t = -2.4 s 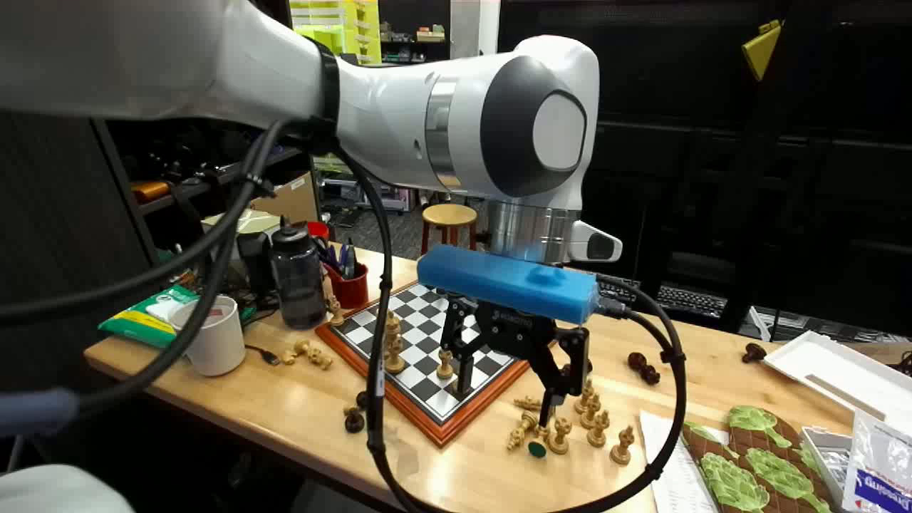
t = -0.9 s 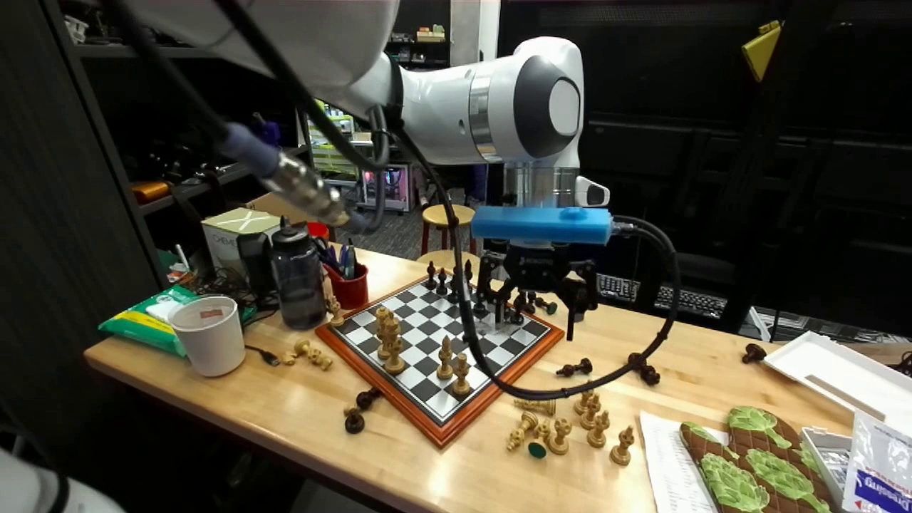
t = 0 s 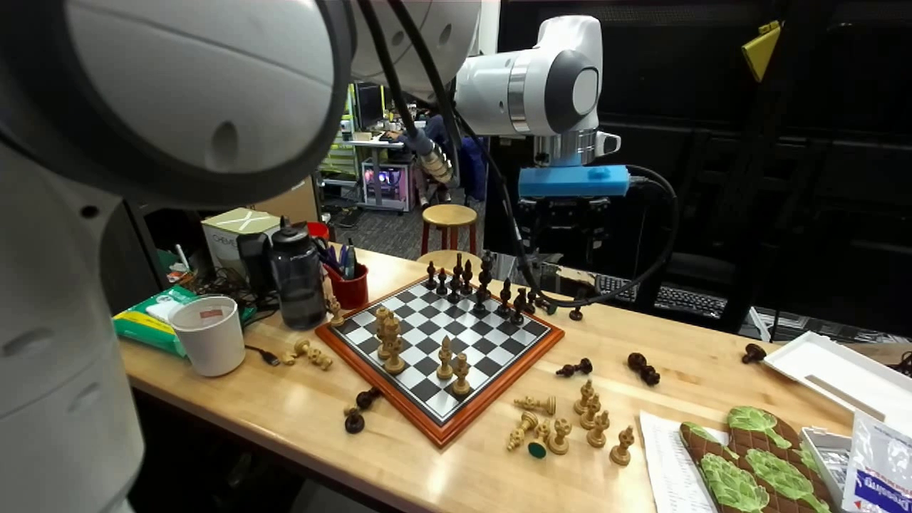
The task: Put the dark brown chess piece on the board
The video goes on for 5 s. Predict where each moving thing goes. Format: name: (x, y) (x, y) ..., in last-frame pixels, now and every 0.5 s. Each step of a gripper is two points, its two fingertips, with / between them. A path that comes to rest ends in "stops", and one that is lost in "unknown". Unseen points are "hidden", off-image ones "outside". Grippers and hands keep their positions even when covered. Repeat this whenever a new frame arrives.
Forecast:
gripper: (586, 262)/(534, 260) (588, 261)/(536, 260) (593, 255)/(546, 255) (601, 266)/(559, 265) (605, 274)/(563, 272) (605, 285)/(564, 281) (601, 297)/(561, 293) (598, 301)/(559, 297) (597, 303)/(558, 299) (588, 306)/(564, 303) (582, 304)/(572, 303)

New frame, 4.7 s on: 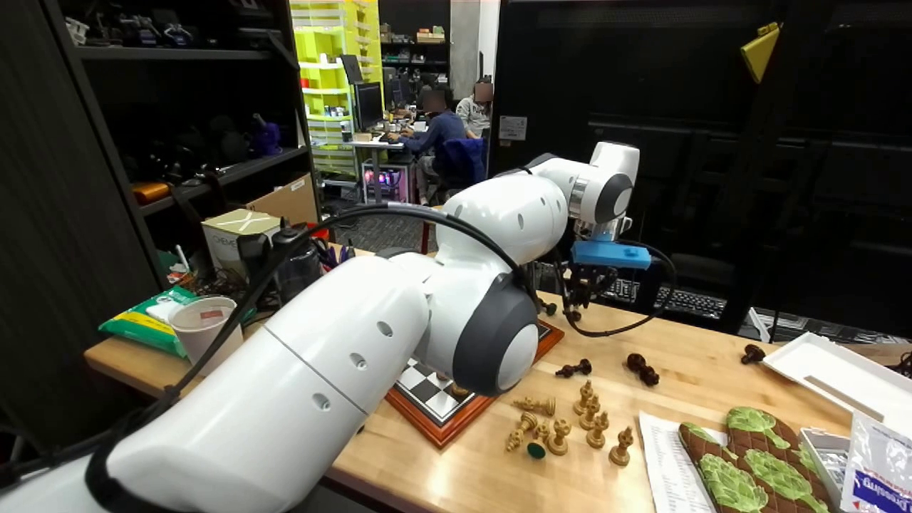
dark brown chess piece: (577, 308) (576, 308) (576, 308) (576, 308) (576, 308) (576, 308) (575, 308) (573, 305) (578, 297) (581, 274) (576, 265)
gripper: (584, 306)/(568, 304) (582, 303)/(576, 302) (585, 298)/(581, 298) (592, 294)/(567, 292) (593, 286)/(554, 284) (593, 293)/(555, 291) (586, 300)/(559, 299) (578, 304)/(567, 303) (586, 296)/(575, 295) (586, 279)/(575, 279) (580, 275)/(569, 274)

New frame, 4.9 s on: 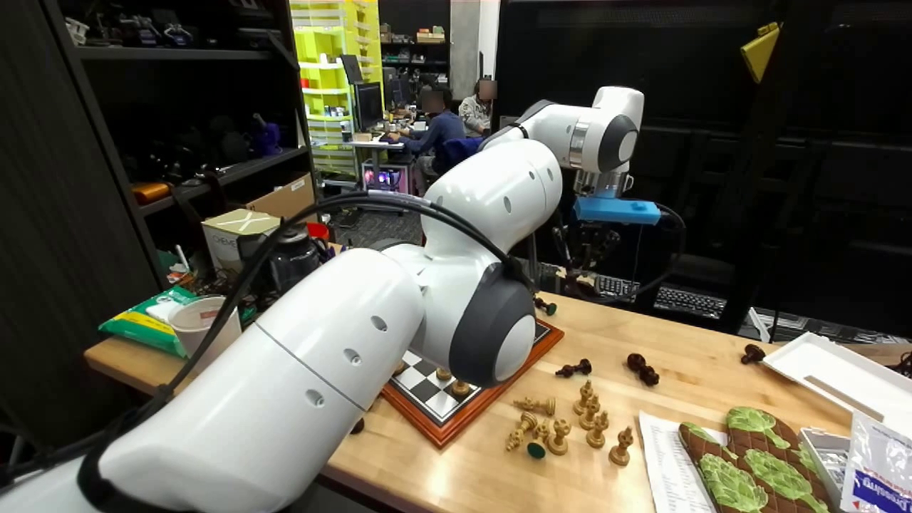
dark brown chess piece: (577, 265) (571, 267) (565, 264) (562, 261) (559, 259) (562, 260) (568, 263) (567, 273) (556, 287) (545, 300) (542, 305)
gripper: (581, 275)/(570, 275) (572, 278)/(560, 277) (570, 275)/(559, 274) (563, 267)/(552, 266) (563, 264)/(551, 263) (563, 265)/(552, 264) (576, 267)/(564, 266) (578, 277)/(566, 274) (561, 291)/(549, 286) (546, 299)/(535, 294) (544, 304)/(533, 299)

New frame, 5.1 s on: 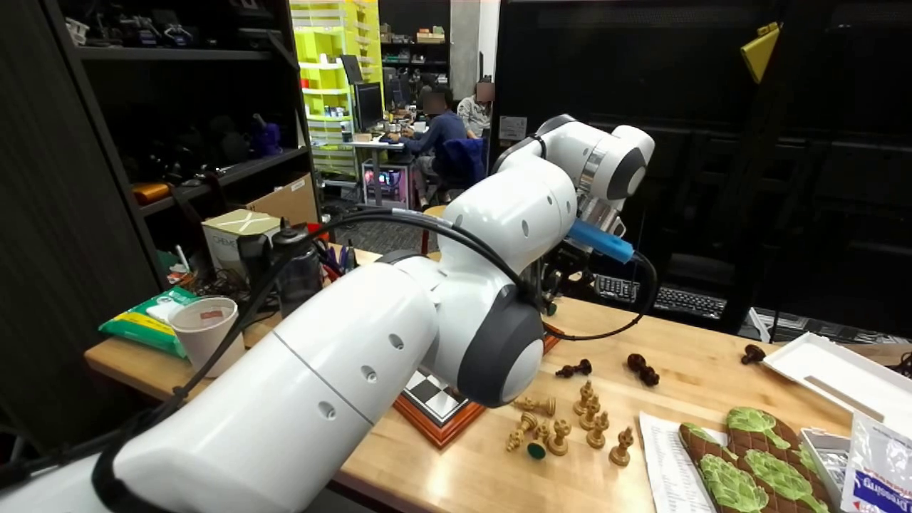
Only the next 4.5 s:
gripper: (544, 305)/(533, 299) (545, 307)/(534, 302) (548, 310)/(537, 305) (552, 313)/(541, 308) (553, 314)/(542, 308) (562, 317)/(535, 303) (569, 316)/(531, 297) (575, 300)/(537, 283) (590, 268)/(549, 258) (595, 238)/(552, 232)

